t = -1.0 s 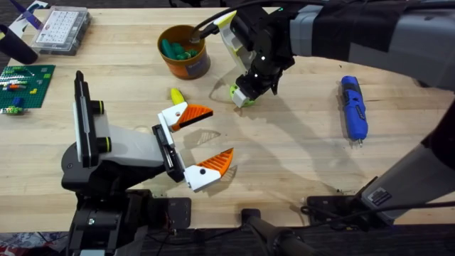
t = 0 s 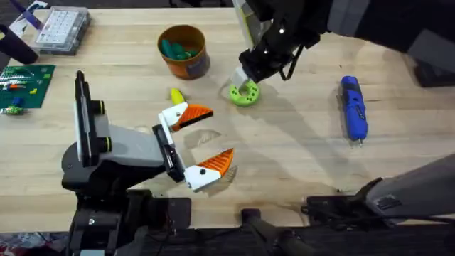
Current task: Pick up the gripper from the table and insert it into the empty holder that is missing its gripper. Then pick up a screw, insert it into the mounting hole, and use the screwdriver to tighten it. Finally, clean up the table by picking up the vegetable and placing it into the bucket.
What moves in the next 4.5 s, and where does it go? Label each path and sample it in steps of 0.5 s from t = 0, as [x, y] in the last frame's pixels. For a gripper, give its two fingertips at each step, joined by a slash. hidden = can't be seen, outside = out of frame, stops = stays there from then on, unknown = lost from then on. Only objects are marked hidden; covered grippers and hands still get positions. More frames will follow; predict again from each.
small metal screw: [236, 88] [236, 88] [236, 88] [236, 88] [236, 88] [237, 88] [239, 88] [240, 81] [244, 63] hidden
right gripper: [237, 90]/[245, 85] [231, 89]/[240, 85] [225, 89]/[234, 84] [229, 88]/[236, 84] [232, 88]/[237, 85] [235, 87]/[239, 85] [237, 87]/[241, 85] [238, 80]/[242, 79] [242, 63]/[247, 60] [217, 58]/[223, 55]

